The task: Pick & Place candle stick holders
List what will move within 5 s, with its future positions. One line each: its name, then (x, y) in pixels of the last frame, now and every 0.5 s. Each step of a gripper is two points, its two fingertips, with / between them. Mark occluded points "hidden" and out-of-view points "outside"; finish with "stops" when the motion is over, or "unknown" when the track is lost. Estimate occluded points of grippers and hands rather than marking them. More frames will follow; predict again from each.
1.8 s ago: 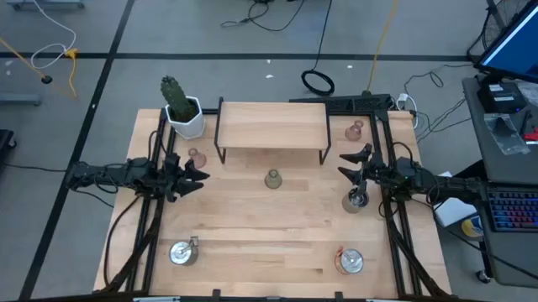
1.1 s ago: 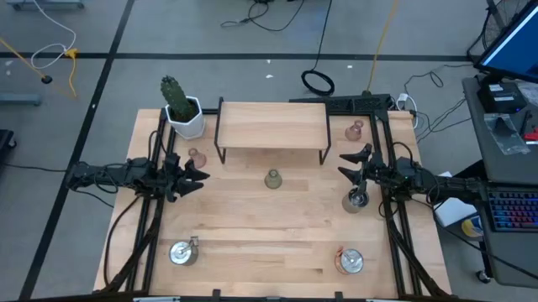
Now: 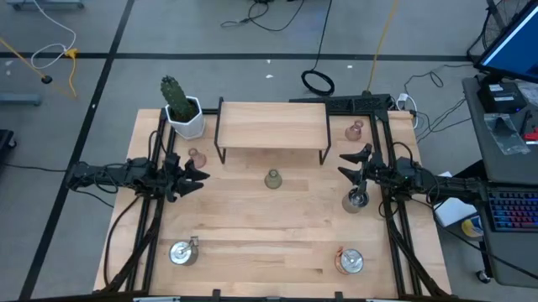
robot's left gripper: (210, 178)/(205, 186) (210, 178)/(205, 186) (210, 170)/(207, 180) (210, 170)/(207, 179) (209, 167)/(206, 175) (203, 153)/(202, 161) (201, 153)/(208, 160) (183, 154)/(195, 158) (175, 152)/(189, 154) stops

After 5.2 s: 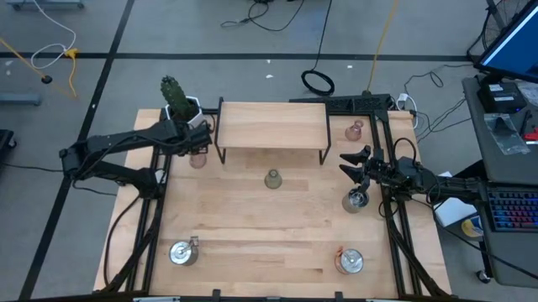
pink glass candle holder: (197, 158) (197, 158) (196, 157) (196, 156) (195, 158) (191, 160) (187, 165) (193, 172) (200, 188) (239, 195) (251, 165)
robot's left gripper: (176, 148)/(190, 148) (176, 150)/(190, 150) (178, 153)/(191, 152) (184, 153)/(189, 153) (185, 155)/(188, 155) (188, 157)/(188, 157) (183, 159)/(184, 159) (190, 166)/(191, 166) (196, 180)/(196, 180) (230, 186)/(230, 186) (243, 159)/(243, 159)

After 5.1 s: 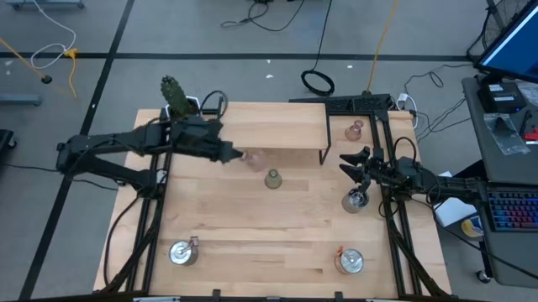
pink glass candle holder: (254, 159) (256, 117) (244, 110) (237, 109) (236, 110) (237, 111) (237, 112) (237, 112) hidden hidden hidden
robot's left gripper: (243, 153)/(244, 153) (249, 112)/(250, 112) (239, 102)/(240, 102) (232, 102)/(233, 102) (233, 102)/(234, 102) (231, 102)/(233, 102) (229, 102)/(234, 101) (224, 97)/(231, 96) (235, 106)/(240, 108) (243, 111)/(248, 115) (232, 104)/(236, 109)
robot's right gripper: (337, 166)/(338, 158) (337, 166)/(338, 158) (337, 166)/(338, 158) (337, 166)/(338, 158) (337, 166)/(338, 158) (337, 166)/(338, 158) (337, 166)/(338, 158) (337, 166)/(338, 158) (340, 162)/(341, 154) (361, 136)/(366, 126) (353, 116)/(364, 111)

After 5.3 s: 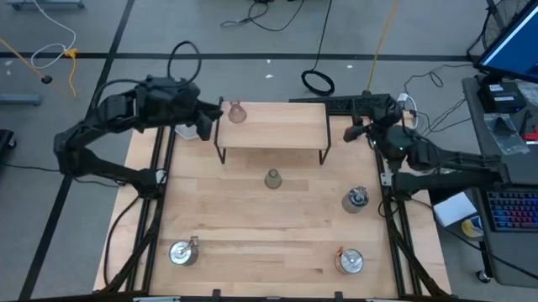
robot's left gripper: (220, 107)/(225, 112) (204, 120)/(207, 126) (192, 128)/(194, 134) (191, 129)/(193, 134) (191, 129)/(193, 135) (192, 130)/(193, 136) (192, 130)/(194, 136) (193, 135)/(194, 141) (193, 137)/(194, 143) stops
robot's right gripper: (352, 106)/(364, 102) (350, 110)/(360, 107) (353, 120)/(362, 117) (355, 123)/(364, 122) stops

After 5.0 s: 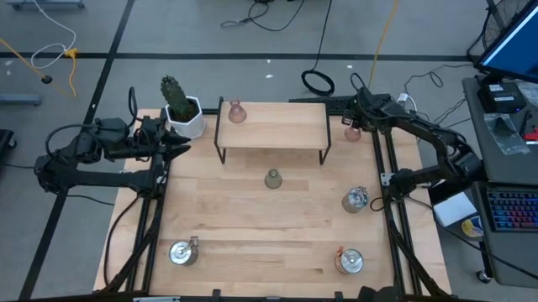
pink glass candle holder: (354, 132) (353, 132) (354, 132) (359, 125) (347, 103) (312, 110) (282, 129) (267, 134) (266, 136) (267, 138) (267, 145)
robot's left gripper: (193, 140)/(194, 146) (193, 140)/(194, 146) (194, 140)/(194, 146) (199, 141)/(200, 147) (218, 144)/(220, 150) (242, 137)/(244, 146) (256, 138)/(259, 147) (265, 133)/(267, 142) (269, 129)/(272, 139) (271, 130)/(277, 147) (275, 134)/(280, 150)
robot's right gripper: (357, 122)/(363, 124) (358, 125)/(359, 125) (359, 124)/(360, 125) (362, 118)/(363, 119) (360, 101)/(361, 101) (324, 105)/(324, 105) (295, 125)/(295, 125) (279, 129)/(280, 129) (278, 132)/(278, 131) (278, 134)/(278, 134) (276, 141)/(277, 141)

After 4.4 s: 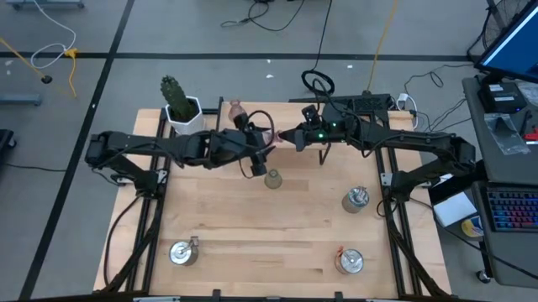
pink glass candle holder: (267, 137) (267, 145) (267, 146) (265, 142) (263, 139) (260, 117) (264, 108) stops
robot's left gripper: (270, 130)/(276, 146) (275, 133)/(280, 149) (277, 140)/(279, 148) (277, 141)/(279, 148) (272, 141)/(274, 148) (264, 104)/(270, 109) (269, 103)/(275, 106) (265, 96)/(271, 99) stops
robot's right gripper: (278, 133)/(279, 133) (276, 141)/(277, 141) (277, 143)/(278, 142) (276, 144)/(277, 142) (277, 140)/(279, 137) (279, 128)/(280, 122) stops

